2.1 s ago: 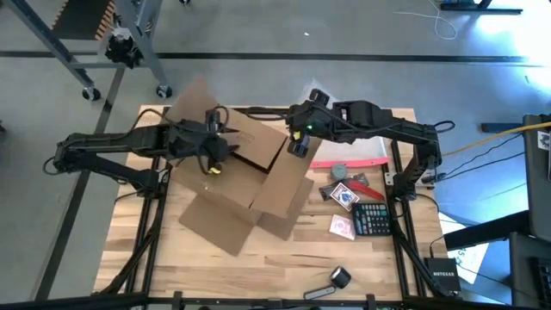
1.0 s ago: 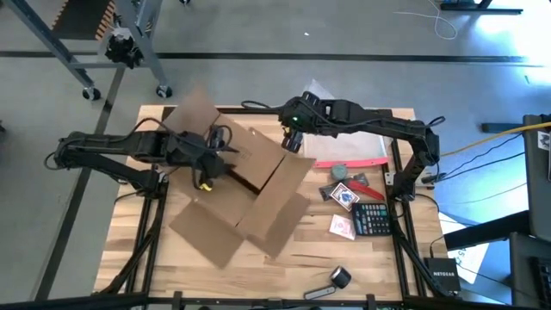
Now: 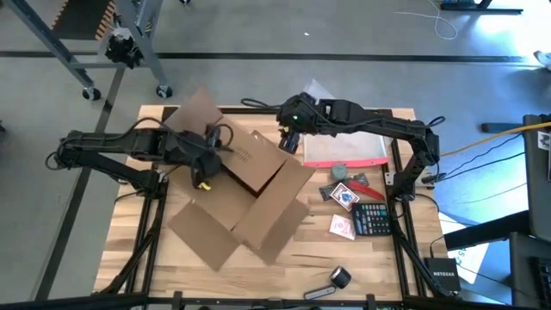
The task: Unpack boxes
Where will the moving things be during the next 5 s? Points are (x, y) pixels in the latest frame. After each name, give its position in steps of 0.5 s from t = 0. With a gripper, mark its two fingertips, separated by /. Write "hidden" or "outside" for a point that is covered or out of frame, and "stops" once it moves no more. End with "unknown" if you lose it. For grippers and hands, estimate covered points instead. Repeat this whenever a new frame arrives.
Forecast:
brown cardboard box: (232, 180) (238, 174) (240, 170) (242, 165) (246, 156) (246, 155) (248, 156) (250, 158) stops
robot's left gripper: (234, 151)/(230, 164) (243, 124)/(244, 138) (241, 109)/(245, 123) (242, 119)/(245, 134) (242, 144)/(242, 158) (242, 157)/(240, 171) (242, 160)/(240, 173) (242, 159)/(240, 173) (240, 141)/(240, 155) (253, 132)/(252, 145) (256, 146)/(252, 155)
robot's right gripper: (280, 129)/(286, 117) (279, 133)/(284, 121) (281, 147)/(284, 130) (276, 123)/(278, 118) (283, 99)/(283, 99) (296, 89)/(297, 89) (302, 103)/(302, 103) (298, 119)/(298, 119) (309, 93)/(312, 89) (302, 124)/(306, 111) (306, 156)/(307, 144)

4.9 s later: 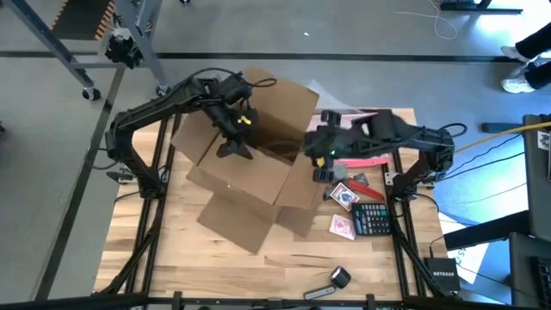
brown cardboard box: (251, 160) (246, 161) (241, 169) (237, 173) (230, 183) (226, 201) (228, 190) (231, 179) (234, 172) (226, 173) (227, 169)
robot's left gripper: (256, 148)/(252, 158) (253, 151)/(250, 160) (247, 166)/(241, 172) (241, 185)/(234, 196) (233, 200)/(230, 216) (228, 220)/(227, 236) (225, 228)/(225, 229) (231, 210)/(231, 210) (234, 202)/(234, 202) (242, 207)/(242, 207) (240, 204)/(240, 206)
robot's right gripper: (306, 153)/(308, 140) (304, 165)/(306, 153) (304, 164)/(306, 151) (303, 156)/(308, 144) (303, 152)/(309, 141) (304, 151)/(311, 140) (308, 159)/(314, 147) (313, 185)/(318, 171) (295, 222)/(299, 210) (279, 213)/(284, 201) (281, 191)/(282, 191)

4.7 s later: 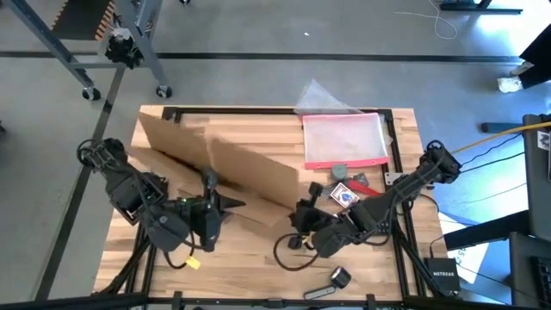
brown cardboard box: (220, 175) (233, 166) (246, 157) (248, 155) (242, 161) (239, 166) (237, 169) (235, 171) stops
robot's left gripper: (243, 206)/(243, 206) (231, 199)/(231, 207) (188, 208)/(188, 221) (187, 206)/(187, 219) (192, 193)/(194, 205) (204, 184)/(208, 196) (219, 189)/(224, 197) (216, 181)/(221, 187) (198, 165)/(203, 170) (214, 169)/(219, 174) (230, 177)/(233, 184)
robot's right gripper: (278, 203)/(279, 200) (284, 182)/(284, 181) (290, 170)/(290, 169) (273, 181)/(273, 180) (258, 194)/(259, 192) (260, 232)/(259, 213) (275, 191)/(276, 179) (285, 174)/(286, 170) (269, 198)/(269, 198) (270, 181)/(270, 180) (299, 179)/(299, 179)

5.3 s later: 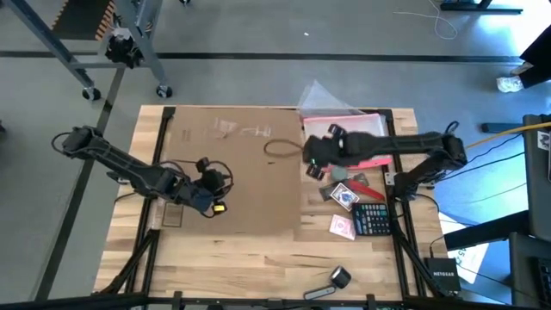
small black and silver device with grey handle: (331, 283) (331, 283) (331, 283) (331, 283) (331, 283) (331, 283) (331, 283) (331, 283) (324, 292) hidden hidden
robot's left gripper: (231, 177)/(234, 184) (229, 178)/(232, 184) (232, 177)/(234, 183) (232, 171)/(235, 176) (232, 170)/(235, 176) (233, 170)/(236, 176) (234, 171)/(237, 177) (233, 168)/(236, 174) stops
robot's right gripper: (315, 154)/(318, 148) (319, 147)/(324, 136) (331, 123)/(337, 115) (336, 132)/(339, 126) (340, 117)/(340, 117) (333, 111)/(333, 110) (325, 117)/(331, 108) (323, 121)/(325, 112) (323, 129)/(325, 120) (329, 120)/(329, 120) (323, 116)/(323, 116)

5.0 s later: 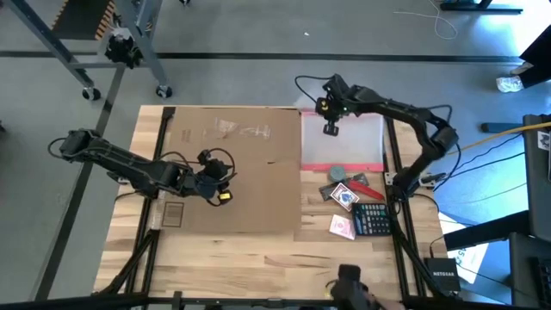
white mesh pouch with pink zipper: (343, 141) (335, 138) (330, 133) (322, 128) (281, 138) (271, 151) (260, 152) (254, 152) (261, 156) (265, 154) (269, 152)
robot's left gripper: (234, 167)/(237, 173) (236, 166)/(239, 172) (239, 159)/(244, 170) (237, 148)/(243, 159) (235, 142)/(242, 153) (228, 134)/(234, 146) (235, 138)/(236, 140) (235, 139)/(235, 139) (242, 158)/(242, 158) (243, 164)/(243, 164) (241, 159)/(241, 159)
robot's right gripper: (323, 116)/(323, 116) (327, 112)/(327, 112) (321, 124)/(321, 124) (330, 102)/(330, 102) (282, 113)/(282, 113) (255, 129)/(255, 129) (251, 138)/(251, 137) (246, 127)/(247, 118) (240, 162)/(238, 154) (240, 166)/(238, 160) (242, 154)/(242, 154)

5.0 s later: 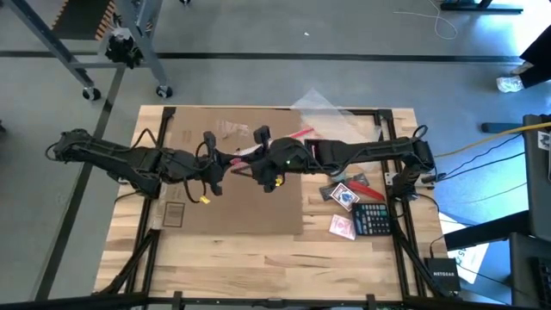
white mesh pouch with pink zipper: (269, 152) (261, 154) (263, 160) (262, 162) (261, 164) (262, 163) (261, 169) (260, 174) (261, 176) (260, 177) (257, 170)
robot's left gripper: (241, 159)/(241, 159) (234, 156)/(234, 156) (240, 168)/(240, 168) (243, 171)/(243, 171) (243, 172)/(243, 172) (240, 172)/(240, 172) (241, 190)/(241, 190) (241, 199)/(240, 199) (241, 199)/(241, 199) (241, 199)/(241, 199) (236, 194)/(236, 194)
robot's right gripper: (242, 154)/(242, 154) (256, 142)/(256, 142) (247, 161)/(245, 155) (241, 171)/(238, 162) (241, 178)/(241, 178) (264, 169)/(264, 169) (264, 185)/(264, 185) (245, 192)/(245, 190) (238, 195)/(235, 189) (237, 197)/(236, 196) (253, 190)/(253, 190)

